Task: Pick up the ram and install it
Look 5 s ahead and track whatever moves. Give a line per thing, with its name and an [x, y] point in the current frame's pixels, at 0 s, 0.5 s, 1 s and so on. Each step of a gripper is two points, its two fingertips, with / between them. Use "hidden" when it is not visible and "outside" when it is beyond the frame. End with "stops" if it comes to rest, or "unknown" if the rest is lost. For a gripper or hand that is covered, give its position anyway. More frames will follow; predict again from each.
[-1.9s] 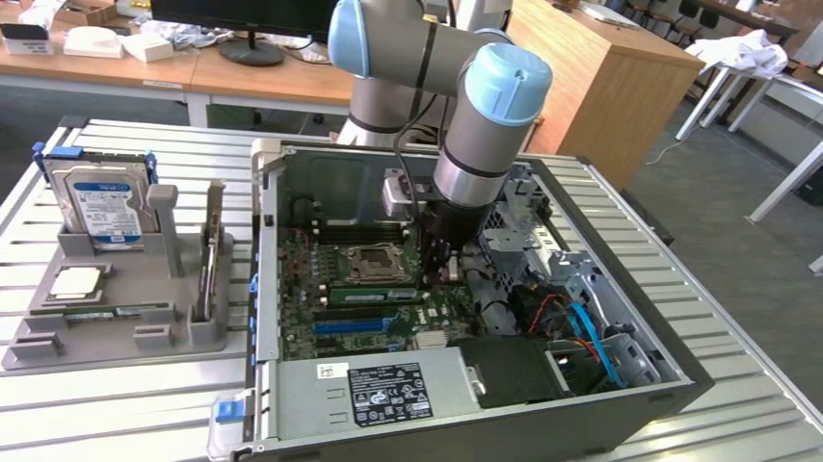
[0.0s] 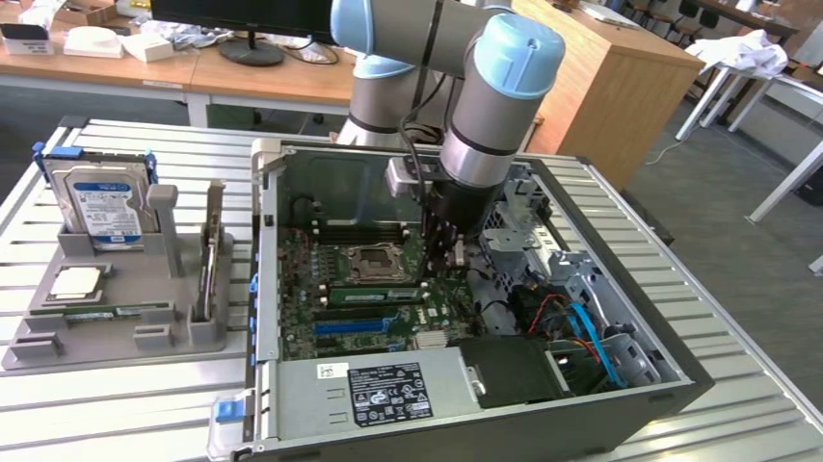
gripper: [427, 276]/[427, 276] [421, 276]/[421, 276] [407, 277]/[407, 277] [395, 277]/[395, 277] [384, 278]/[384, 278] [375, 278]/[375, 278] [368, 279]/[368, 279] [363, 280]/[363, 280] stops

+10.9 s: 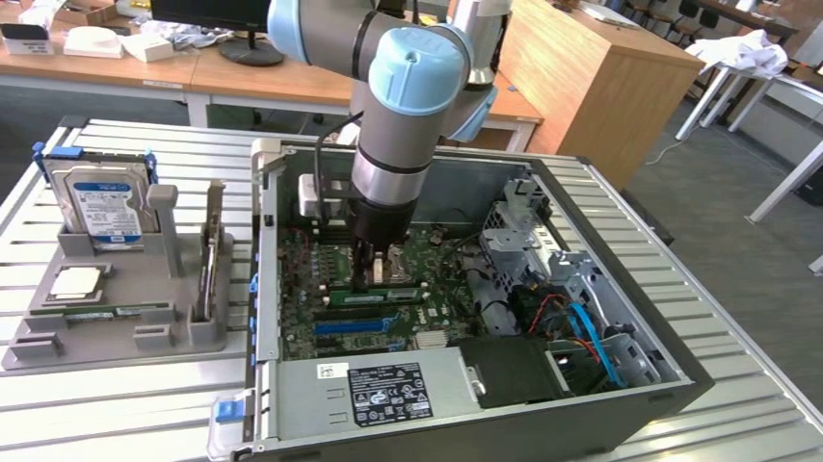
gripper: [358, 292]/[358, 292] [358, 292]/[358, 292] [358, 292]/[358, 293] [358, 291]/[358, 291] [359, 287]/[359, 287] [360, 281]/[360, 281] [362, 274]/[362, 274] [364, 266]/[364, 267] [365, 258]/[365, 258] [367, 249]/[367, 249] [369, 241]/[369, 242]

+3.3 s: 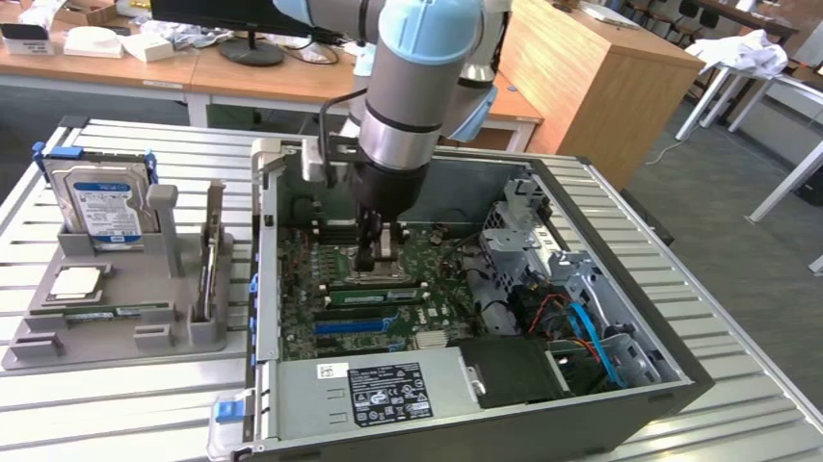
gripper: [363, 270]/[363, 270] [365, 261]/[365, 262] [367, 252]/[367, 252] [369, 244]/[369, 245] [370, 238]/[370, 238] [371, 231]/[372, 231] [372, 228]/[372, 228] [373, 228]/[373, 228] [381, 228]/[381, 228] [391, 228]/[391, 229] [398, 229]/[399, 229]

